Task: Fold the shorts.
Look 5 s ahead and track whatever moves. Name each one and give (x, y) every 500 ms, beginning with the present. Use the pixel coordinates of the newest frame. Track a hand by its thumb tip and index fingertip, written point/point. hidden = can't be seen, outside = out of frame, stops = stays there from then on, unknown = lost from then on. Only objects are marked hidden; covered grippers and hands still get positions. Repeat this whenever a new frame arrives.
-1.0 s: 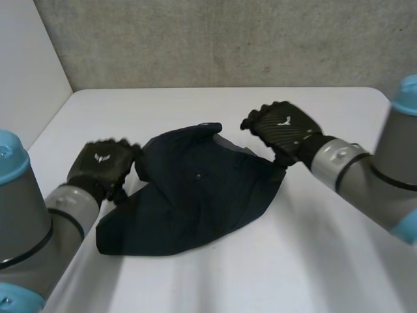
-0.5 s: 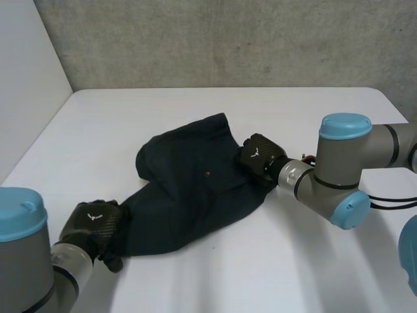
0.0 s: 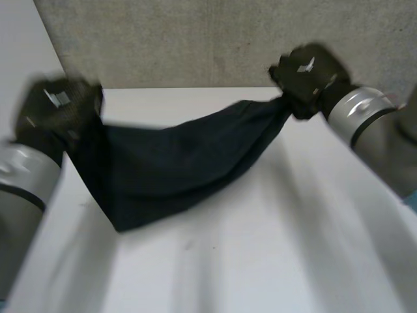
dark shorts: (173, 160) (195, 153) (207, 158) (216, 167) (221, 173) (220, 175) (217, 180) (214, 185) (214, 186) (217, 128) (223, 31)
left robot hand: (88, 136)/(99, 111) (58, 78)/(74, 58) (76, 113)/(91, 81) (106, 172)/(120, 123) (133, 216)/(145, 165) (143, 227)/(154, 191) (138, 219)/(149, 191) (133, 212)/(144, 190) (133, 199)/(145, 180) outside outside
right robot hand: (296, 115)/(277, 85) (343, 72)/(322, 51) (336, 116)/(314, 88) (315, 181)/(292, 143) (302, 221)/(282, 181) (302, 221)/(286, 190) (303, 220)/(286, 192) (305, 218)/(286, 194) (299, 239)/(281, 205) outside outside

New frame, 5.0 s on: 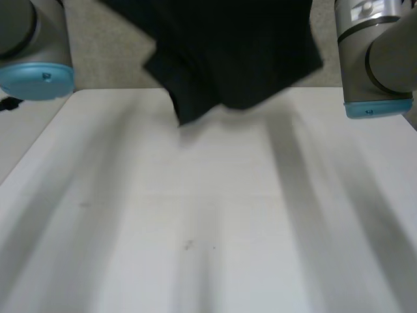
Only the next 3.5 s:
dark shorts: (223, 31) (203, 138) (201, 190) (204, 208) (215, 200) (227, 194) (245, 196) (262, 199)
left robot hand: outside (120, 160)/(126, 138) (86, 271)/(112, 239) (129, 170)/(139, 151) (139, 165)/(151, 132) (144, 163)/(158, 116) (132, 168)/(146, 115) (120, 173)/(134, 114)
right robot hand: outside (281, 158)/(267, 136) (299, 233)/(278, 205) (299, 213)/(281, 192) (307, 216)/(290, 188) (302, 224)/(285, 190) (248, 250)/(220, 217) (193, 277)/(156, 244)

